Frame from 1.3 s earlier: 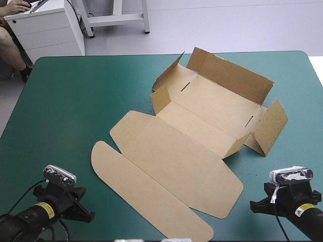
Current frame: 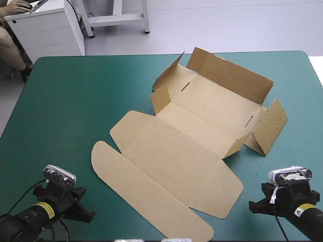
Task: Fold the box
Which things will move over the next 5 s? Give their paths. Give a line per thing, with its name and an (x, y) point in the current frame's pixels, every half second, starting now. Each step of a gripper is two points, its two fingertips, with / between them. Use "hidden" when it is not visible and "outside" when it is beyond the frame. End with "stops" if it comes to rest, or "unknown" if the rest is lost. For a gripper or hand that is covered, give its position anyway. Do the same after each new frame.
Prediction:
brown cardboard box: (191, 141) (191, 141) (191, 141) (191, 141) (190, 142) (190, 143) (199, 138) (209, 130) (193, 136) (181, 159) (179, 163)
left gripper: (82, 188)/(85, 190) (82, 188)/(85, 190) (82, 188)/(85, 190) (82, 188)/(85, 190) (82, 188)/(85, 190) (82, 188)/(85, 190) (75, 174)/(78, 176) (68, 161)/(71, 163) stops
right gripper: (262, 187)/(264, 184) (254, 177)/(257, 174) (246, 168)/(249, 164) (238, 153)/(242, 147) (237, 149)/(241, 145) (236, 146)/(239, 143) (240, 120)/(242, 118) (242, 90)/(244, 88) (211, 87)/(212, 84) (185, 102)/(185, 99) (181, 107)/(181, 104)

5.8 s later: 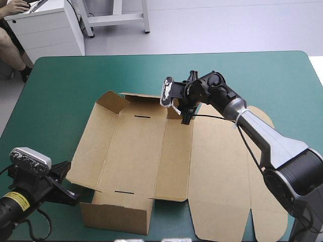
left gripper: (68, 162)/(71, 164) (68, 162)/(71, 164) (68, 162)/(71, 164) (67, 162)/(70, 164) (67, 162)/(70, 164) (71, 163)/(74, 165) (85, 139)/(88, 141) (99, 122)/(102, 124) (82, 115)/(83, 117) (63, 115)/(63, 119) (76, 135)/(72, 140)
right gripper: (181, 112)/(183, 101) (192, 99)/(195, 93) (221, 90)/(224, 87) (244, 109)/(247, 106) (268, 142)/(271, 139) (270, 167)/(273, 165) (270, 173)/(273, 170) (270, 173)/(273, 170) (270, 172)/(272, 169) stops

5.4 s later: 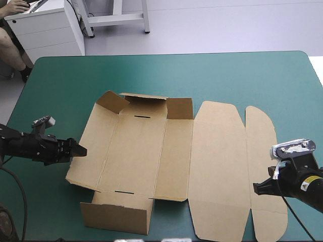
brown cardboard box: (179, 165) (179, 165) (182, 165) (177, 158) (180, 155) (188, 162) (189, 163) (186, 166) (185, 169) stops
left gripper: (86, 151)/(80, 156) (97, 158)/(91, 162) (99, 159)/(97, 162) (100, 129)/(99, 131) (120, 101)/(119, 103) (146, 95)/(145, 97) (155, 95)/(154, 98) (158, 100)/(157, 102) (160, 106)/(159, 109) stops
right gripper: (268, 170)/(271, 167) (268, 170)/(271, 167) (267, 170)/(270, 168) (268, 163)/(271, 161) (274, 158)/(277, 156) (280, 158)/(282, 156) (280, 160)/(283, 157) (281, 160)/(283, 158) (280, 160)/(283, 158) (280, 155)/(282, 152) (274, 128)/(276, 125)

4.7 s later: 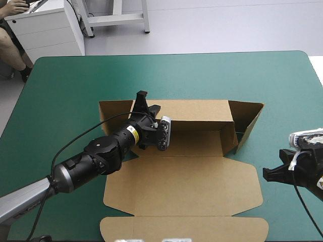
left gripper: (160, 106)/(159, 109) (160, 106)/(159, 109) (160, 106)/(159, 108) (159, 105)/(158, 108) (157, 105)/(156, 107) (156, 104)/(155, 107) (156, 104)/(155, 107) (156, 104)/(155, 107) (155, 104)/(154, 107) (154, 103)/(153, 106) (153, 103)/(152, 105)
right gripper: (280, 152)/(282, 150) (271, 116)/(273, 112) (262, 79)/(265, 75) (253, 83)/(256, 79) (245, 96)/(248, 93) (239, 108)/(241, 105) (234, 120)/(236, 116) (226, 134)/(228, 131) (220, 136)/(222, 133) (211, 130)/(213, 127) (205, 124)/(209, 120)

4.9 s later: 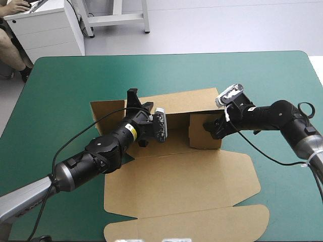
brown cardboard box: (178, 166) (179, 166) (186, 163) (195, 160) (195, 160) (195, 160) (196, 161) (198, 166) (196, 161) (193, 157) (192, 155)
left gripper: (153, 103)/(152, 105) (153, 103)/(152, 107) (165, 98)/(163, 120) (181, 104)/(179, 129) (158, 106)/(159, 128) (99, 92)/(101, 102) (63, 89)/(65, 91) (65, 102)/(67, 105) stops
right gripper: (203, 126)/(205, 123) (214, 116)/(223, 111) (222, 114)/(227, 112) (231, 111)/(234, 109) (231, 111)/(234, 109) (231, 111)/(235, 109) (232, 110)/(236, 108) (235, 107)/(239, 106) (228, 106)/(232, 105) (220, 105)/(224, 104) (219, 93)/(227, 92)

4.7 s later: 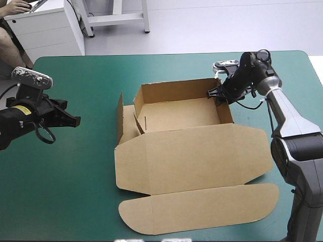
brown cardboard box: (192, 155) (193, 155) (193, 155) (193, 155) (193, 156) (195, 158) (210, 133) (209, 127) (208, 121) (205, 126) (201, 135)
left gripper: (64, 101)/(67, 103) (64, 100)/(66, 102) (64, 100)/(66, 102) (64, 101)/(67, 104) (65, 102)/(67, 104) (64, 102)/(67, 104) (53, 100)/(56, 102) (71, 111)/(73, 113) (89, 118)/(90, 121) (107, 112)/(108, 115) (120, 107)/(121, 111)
right gripper: (217, 105)/(222, 104) (221, 84)/(230, 83) (221, 78)/(233, 77) (215, 93)/(230, 91) (213, 103)/(227, 102) (219, 105)/(223, 104) (243, 81)/(247, 80) (249, 71)/(253, 70) (254, 63)/(258, 62) (249, 68)/(253, 66) (243, 74)/(247, 73)

